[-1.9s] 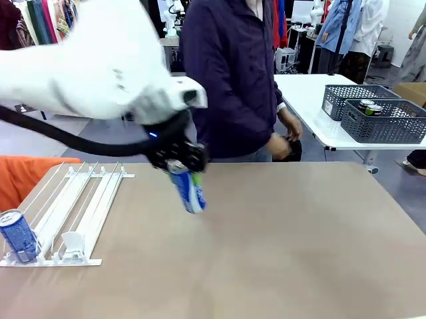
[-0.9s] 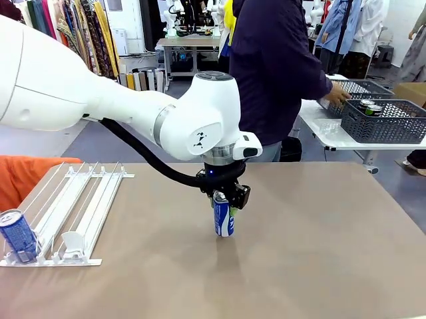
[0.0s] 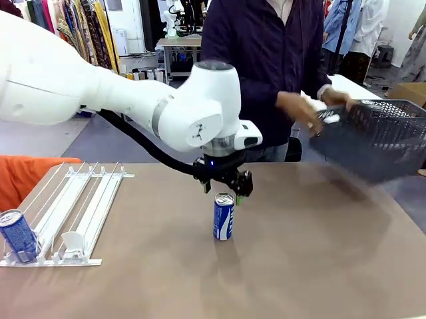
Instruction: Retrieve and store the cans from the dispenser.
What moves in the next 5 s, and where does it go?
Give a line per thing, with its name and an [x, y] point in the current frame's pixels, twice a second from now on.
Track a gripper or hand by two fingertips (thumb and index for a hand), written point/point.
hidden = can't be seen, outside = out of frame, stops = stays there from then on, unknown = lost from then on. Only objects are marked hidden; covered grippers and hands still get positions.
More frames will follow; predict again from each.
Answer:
blue drink can: [224, 217] [224, 217] [224, 217] [224, 217] [224, 217] [224, 217] [224, 217] [243, 211] [293, 198] [342, 185] [343, 184]
dark gray plastic basket: [369, 143] [347, 197] [353, 203] stops
hand on the left: [317, 119]/[319, 130] [300, 149]/[295, 167] [275, 143]/[278, 159] [192, 165]/[188, 172] outside outside outside [260, 194]/[241, 211] [304, 181]/[300, 195] [348, 168]/[359, 180] [302, 141]/[304, 153]
hand on the right: [348, 108]/[357, 104] [342, 156]/[350, 151] [341, 140]/[346, 150] [272, 162]/[277, 166] [267, 163]/[271, 168] [268, 162]/[273, 168] [271, 161]/[277, 166] [273, 161]/[279, 165] outside outside [293, 160]/[298, 166]
robot's left gripper: [239, 205]/[210, 194] [196, 145]/[164, 148] outside outside outside outside outside [26, 206]/outside [26, 211]/outside [26, 214]/outside [36, 229]/outside

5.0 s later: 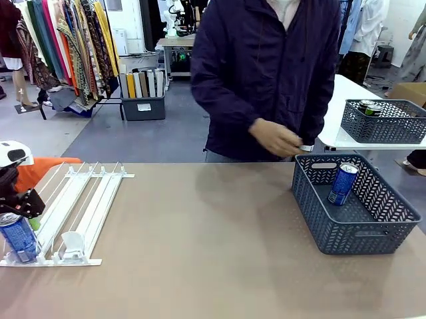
blue drink can: [19, 237] [19, 237] [19, 237] [15, 228] [1, 205] hidden hidden [112, 185] [204, 206] [226, 221] [226, 229]
hand on the left: [302, 141]/[304, 153] [244, 152]/[243, 162] [186, 163]/[183, 171] [176, 165]/[172, 173] [171, 165]/[167, 173] [178, 165]/[174, 173] [188, 164]/[184, 172] [198, 163]/[194, 171] [197, 163]/[192, 171] outside outside
hand on the right: [293, 160]/[298, 166] [279, 161]/[284, 167] [264, 162]/[270, 168] [262, 163]/[267, 169] [262, 162]/[268, 168] [261, 162]/[267, 168] [268, 162]/[273, 168] [275, 162]/[279, 169] [280, 162]/[284, 169] stops
robot's left gripper: [36, 229]/outside [36, 231]/outside [29, 233]/[5, 236] [26, 226]/[1, 229] outside outside outside [133, 182]/[109, 185] [226, 209]/[205, 204] [241, 224]/[222, 216] [236, 232]/[217, 223]

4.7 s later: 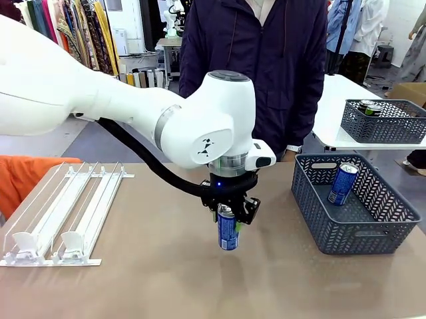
blue drink can: [228, 227] [225, 230] [222, 233] [222, 233] [222, 233] [222, 233] [230, 228] [270, 205] [310, 182] [317, 178] [317, 178]
hand on the left: outside outside outside outside outside [211, 161]/[206, 169] [241, 160]/[234, 167] [284, 162]/[277, 171] [326, 165]/[319, 174] [287, 144]/[284, 153] [249, 147]/[246, 156]
robot's left gripper: [238, 231]/[219, 221] [234, 232]/[216, 223] [236, 232]/[212, 220] [244, 222]/[211, 209] [189, 162]/[152, 167] [10, 137]/outside outside outside stops

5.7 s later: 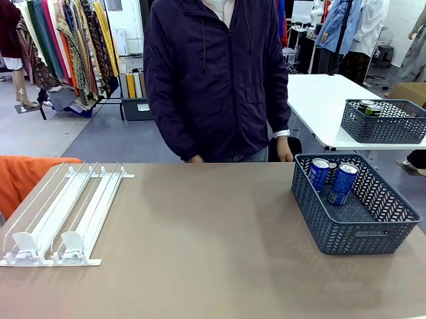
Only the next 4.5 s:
blue drink can: [343, 184] [343, 184] [341, 181] [351, 107] [354, 87] [354, 93] [353, 102] stops
blue drink can: [317, 178] [317, 178] [315, 175] [332, 110] hidden hidden hidden hidden hidden hidden
dark gray plastic basket: [353, 203] [353, 203] [349, 198] [365, 116] [364, 90] [361, 93] [359, 102] stops
hand on the left: [203, 163]/[199, 170] [276, 148]/[278, 161] [299, 156]/[299, 179] [328, 107]/[329, 118] [349, 88]/[350, 96] [355, 90]/[352, 98] [328, 111]/[322, 119] [249, 157]/[243, 164] [174, 163]/[169, 170] [182, 163]/[178, 171]
hand on the right: [282, 159]/[290, 161] [339, 150]/[354, 150] [342, 155]/[356, 154] [333, 90]/[341, 86] outside outside [302, 108]/[308, 112] [291, 152]/[290, 158] [259, 161]/[264, 167] [258, 162]/[263, 169]

